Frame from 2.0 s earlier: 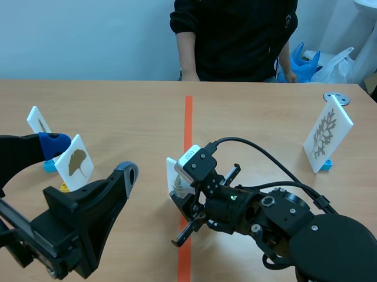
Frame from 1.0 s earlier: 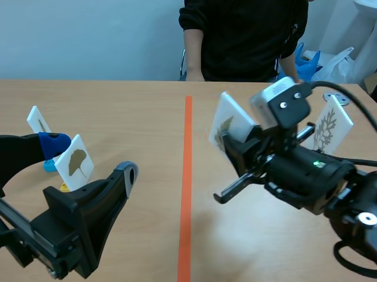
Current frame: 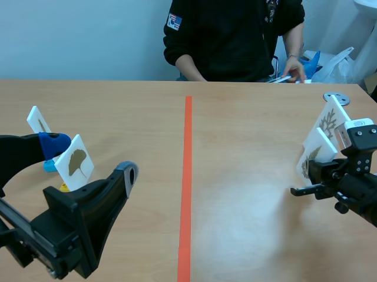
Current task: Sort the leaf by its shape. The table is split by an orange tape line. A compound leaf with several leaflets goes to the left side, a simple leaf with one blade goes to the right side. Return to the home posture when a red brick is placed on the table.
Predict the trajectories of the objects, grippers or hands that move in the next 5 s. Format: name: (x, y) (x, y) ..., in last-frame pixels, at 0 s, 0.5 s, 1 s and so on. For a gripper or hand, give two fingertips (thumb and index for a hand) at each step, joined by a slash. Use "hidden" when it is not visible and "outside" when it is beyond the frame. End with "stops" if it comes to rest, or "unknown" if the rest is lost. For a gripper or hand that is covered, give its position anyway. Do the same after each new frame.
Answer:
hand on the left: outside outside outside outside outside outside outside (203, 172)/(168, 178) (204, 127)/(173, 136) outside outside
robot's left gripper: (64, 142)/(124, 163) (64, 142)/(124, 163) (64, 142)/(124, 163) (64, 142)/(124, 163) (64, 142)/(124, 164) (59, 144)/(120, 168) (56, 147)/(117, 170) (56, 147)/(118, 171) stops
robot's right gripper: (309, 163)/(312, 163) (317, 165)/(320, 165) (313, 166)/(330, 165) (314, 152)/(355, 151) (336, 95)/outside (289, 145)/(345, 116) (289, 156)/(343, 125) (289, 156)/(343, 126) (289, 156)/(344, 126) (283, 161)/(333, 134) (229, 189)/(266, 158)

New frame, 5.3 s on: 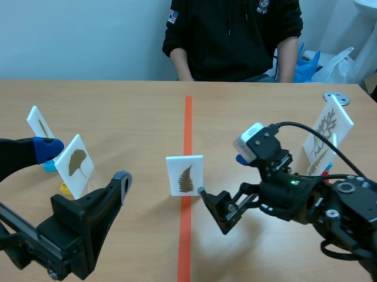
white fern leaf card: (186, 176) (185, 176) (182, 179) (184, 173) (217, 138) (292, 126) (326, 151) (352, 171) (347, 176) (343, 183) (340, 190)
robot's right gripper: (199, 193)/(232, 163) (166, 194)/(193, 166) (172, 190)/(180, 181) (177, 180)/(179, 177) (209, 141)/(212, 139) (279, 133)/(282, 132) (333, 161)/(336, 161) (342, 170)/(345, 170) (330, 176)/(333, 175) (331, 185)/(336, 185) (323, 184)/(345, 182)

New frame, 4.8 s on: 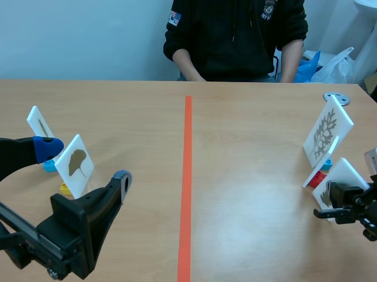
small white round leaf card: hidden hidden hidden hidden (186, 122) (185, 158) (184, 182) stops
hand on the left: outside outside outside (224, 85)/(220, 92) (205, 105)/(190, 114) (196, 151)/(169, 159) (204, 150)/(164, 160) (199, 104)/(174, 114) (192, 84)/(179, 93) (195, 84)/(180, 93) outside
hand on the right: outside outside outside outside outside outside outside outside (318, 86)/(328, 85) (297, 82)/(303, 81) (304, 81)/(311, 81)
robot's left gripper: (58, 147)/(119, 172) (58, 147)/(119, 172) (57, 147)/(119, 171) (57, 146)/(119, 171) (57, 146)/(119, 171) (57, 146)/(119, 171) (66, 148)/(125, 176) (91, 168)/(135, 192) (138, 171)/(173, 200) (167, 163)/(200, 192) (170, 169)/(194, 189)
robot's right gripper: (329, 185)/(339, 185) (313, 178)/(355, 175) (345, 140)/outside (324, 138)/outside stops

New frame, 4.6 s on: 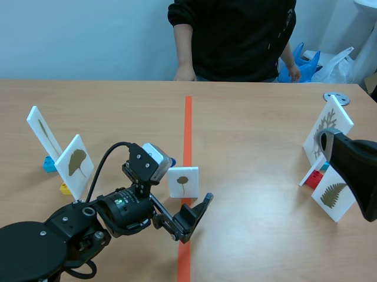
small white round leaf card: (183, 182) (185, 183) (186, 183) (193, 181) (184, 169) (155, 166) (122, 174) (88, 182) (73, 191) (71, 194) (70, 195)
hand on the left: (196, 84)/(181, 93) outside outside outside outside outside outside outside outside outside (235, 84)/(231, 90)
hand on the right: (292, 81)/(297, 80) (307, 81)/(315, 81) (323, 82)/(333, 83) (305, 82)/(313, 85) outside outside outside outside outside outside outside
robot's left gripper: (172, 162)/(206, 191) (170, 171)/(193, 190) (185, 184)/(187, 186) (191, 187)/(191, 188) (195, 172)/(196, 172) (158, 143)/(159, 143) (114, 132)/(114, 132) (77, 181)/(77, 181) (71, 190)/(71, 190) (55, 191)/(82, 193) (39, 176)/(90, 176)

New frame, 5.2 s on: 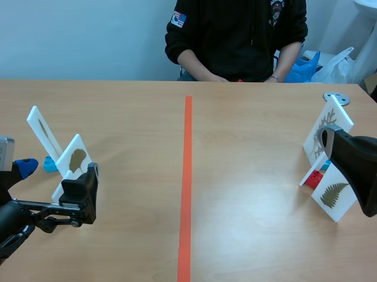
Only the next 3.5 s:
red and green brick flower: (237, 90) (236, 55) (216, 102) (186, 167) (184, 178) stops
hand on the left: (235, 84)/(231, 90) (233, 52)/(239, 62) (219, 98)/(209, 107) (200, 165)/(168, 168) (203, 183)/(162, 182) (205, 162)/(157, 168) (200, 74)/(189, 76) (192, 80)/(185, 86)
robot's left gripper: (34, 162)/(89, 164) (55, 130)/(115, 143) (76, 133)/(136, 149) (80, 137)/(138, 157) stops

